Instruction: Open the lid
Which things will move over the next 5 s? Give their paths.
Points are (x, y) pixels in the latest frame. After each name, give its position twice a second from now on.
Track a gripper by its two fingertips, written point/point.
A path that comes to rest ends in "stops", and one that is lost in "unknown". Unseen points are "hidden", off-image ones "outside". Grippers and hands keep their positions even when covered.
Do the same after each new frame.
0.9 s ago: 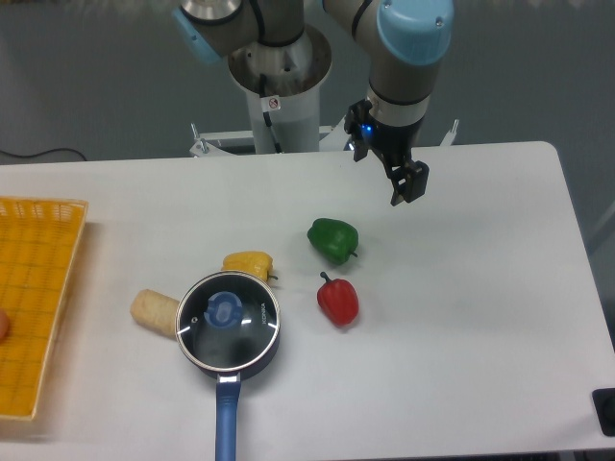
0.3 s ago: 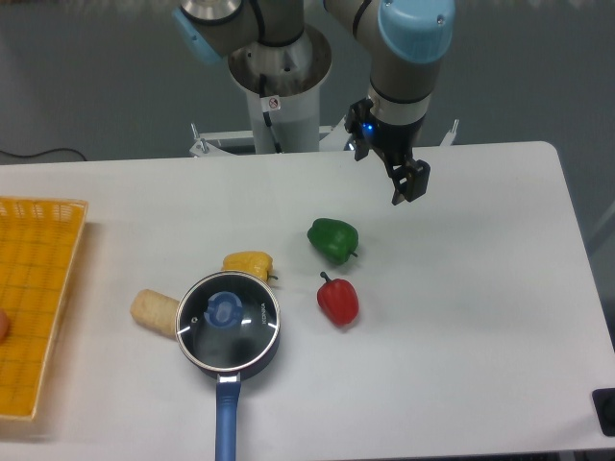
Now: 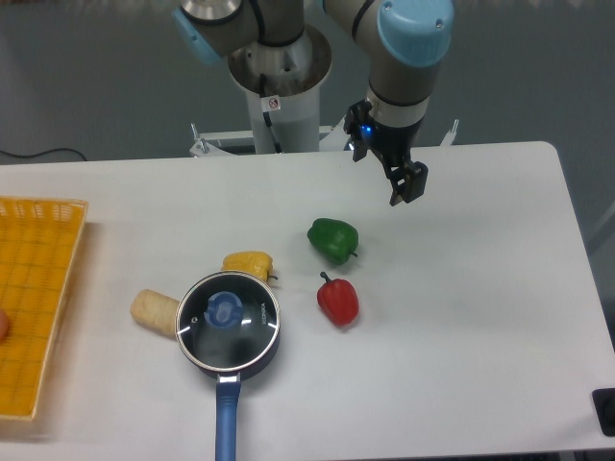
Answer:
gripper: (395, 201)/(361, 160) (390, 203)/(356, 162) (334, 239)/(302, 195) (277, 288)/(260, 240) (237, 316)/(228, 264) (222, 330)/(215, 279) (224, 338)/(218, 286) (228, 338)/(221, 287) (229, 340)/(222, 289) (230, 338)/(223, 291) (230, 333)/(225, 297)

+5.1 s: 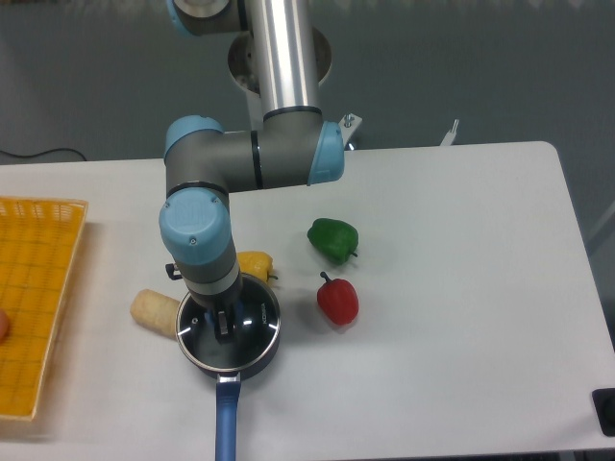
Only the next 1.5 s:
glass pot lid with blue knob: (229, 321) (230, 320) (236, 313) (258, 297)
gripper: (230, 333)/(225, 297) (230, 328)/(226, 297) (239, 322)/(234, 291) (260, 303)/(252, 273)

